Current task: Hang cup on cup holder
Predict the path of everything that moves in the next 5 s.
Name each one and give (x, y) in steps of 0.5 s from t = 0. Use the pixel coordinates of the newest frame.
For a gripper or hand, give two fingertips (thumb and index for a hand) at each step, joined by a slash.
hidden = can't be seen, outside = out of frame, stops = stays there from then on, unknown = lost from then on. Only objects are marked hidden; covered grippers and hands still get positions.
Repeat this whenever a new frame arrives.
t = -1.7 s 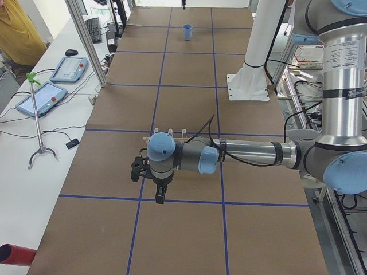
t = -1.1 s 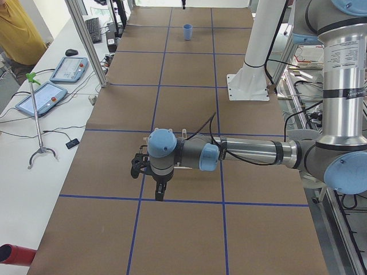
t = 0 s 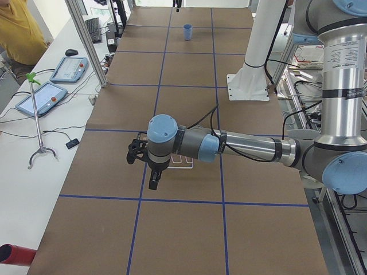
light blue cup: (188, 32) (188, 32) (188, 32) (185, 31) (181, 30) (177, 28) (176, 27) (174, 25) (183, 26) (192, 27) (204, 28)
hand on the left: outside outside outside outside outside outside outside (30, 59)/(32, 62) (35, 53)/(37, 57) (40, 46)/(43, 50) (39, 45)/(43, 49)
hand on the right: outside outside outside outside outside outside outside (43, 44)/(45, 49) (40, 48)/(40, 53) (36, 52)/(35, 58) (35, 53)/(33, 58)
robot's left gripper: (154, 186)/(160, 166) (154, 187)/(160, 167) (154, 187)/(161, 168) (154, 187)/(161, 168) (154, 186)/(160, 166) (147, 167)/(155, 149) (147, 138)/(153, 118) (158, 101)/(161, 82) (171, 68)/(170, 49) (184, 52)/(182, 34) (193, 46)/(190, 29)
robot's right gripper: (178, 15)/(174, 10) (183, 22)/(178, 18) (186, 27)/(181, 22) (185, 28)/(184, 27) (183, 26)/(182, 25) (174, 22)/(174, 22) (171, 20)/(171, 20) (173, 21)/(173, 21) (178, 21)/(178, 21) (189, 29)/(189, 29) (203, 31)/(203, 32)

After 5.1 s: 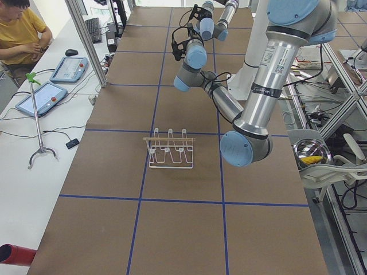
light blue cup: (206, 28) (205, 28) (204, 28) (203, 29) (203, 30) (203, 30) hidden hidden hidden (159, 78) (158, 91)
hand on the left: (39, 45)/(42, 49) (39, 50)/(43, 54) (42, 46)/(46, 50) (43, 45)/(47, 48) (44, 46)/(48, 49) (45, 46)/(48, 49) (45, 46)/(49, 49) (45, 46)/(49, 49) (45, 46)/(49, 49) (45, 46)/(49, 49) (54, 47)/(59, 50)
robot's left gripper: (195, 46)/(191, 29) (199, 46)/(195, 29) (203, 46)/(199, 29) (203, 44)/(200, 28) (204, 40)/(202, 28) (204, 42)/(202, 29) (199, 48)/(198, 36) (187, 60)/(186, 48) (172, 70)/(172, 57) (161, 82)/(163, 70) (157, 98)/(161, 87)
robot's right gripper: (204, 31)/(204, 32) (204, 32)/(203, 32) (201, 34)/(201, 34) (201, 34)/(200, 34) (200, 32)/(199, 35) (201, 27)/(195, 40) (188, 33)/(184, 43) (171, 35)/(170, 39) (166, 34)/(166, 33) (168, 29)/(166, 24) (172, 19)/(169, 13)

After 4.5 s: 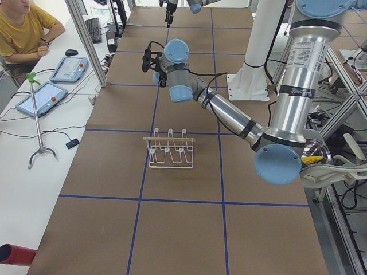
light blue cup: (159, 78) (158, 92) (157, 106) (156, 119) (154, 123) (152, 127) (154, 131) (155, 134) stops
hand on the left: (45, 46)/(49, 49) (54, 47)/(59, 50) (64, 48)/(70, 51) (71, 49)/(79, 52) stops
robot's left gripper: (160, 83)/(162, 71) (157, 99)/(160, 88) (155, 113)/(158, 103) (156, 118)/(160, 109) (155, 120)/(159, 112) (151, 126)/(155, 118) (152, 130)/(155, 122) (152, 133)/(156, 125) (151, 135)/(155, 127) (149, 131)/(154, 120) (135, 144)/(143, 130)
robot's right gripper: (168, 29)/(167, 23) (172, 18)/(169, 12) (173, 16)/(170, 11) (174, 16)/(171, 11) (174, 16)/(171, 11) (174, 16)/(171, 11) (174, 16)/(171, 11) (174, 16)/(171, 11) (174, 16)/(171, 11) (174, 15)/(171, 10) (175, 9)/(174, 4)

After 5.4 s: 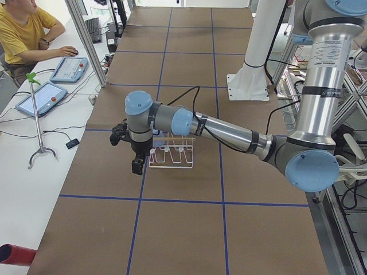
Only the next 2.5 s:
robot's left gripper: (139, 171)/(146, 154) (159, 193)/(164, 173) (167, 194)/(170, 173) stops

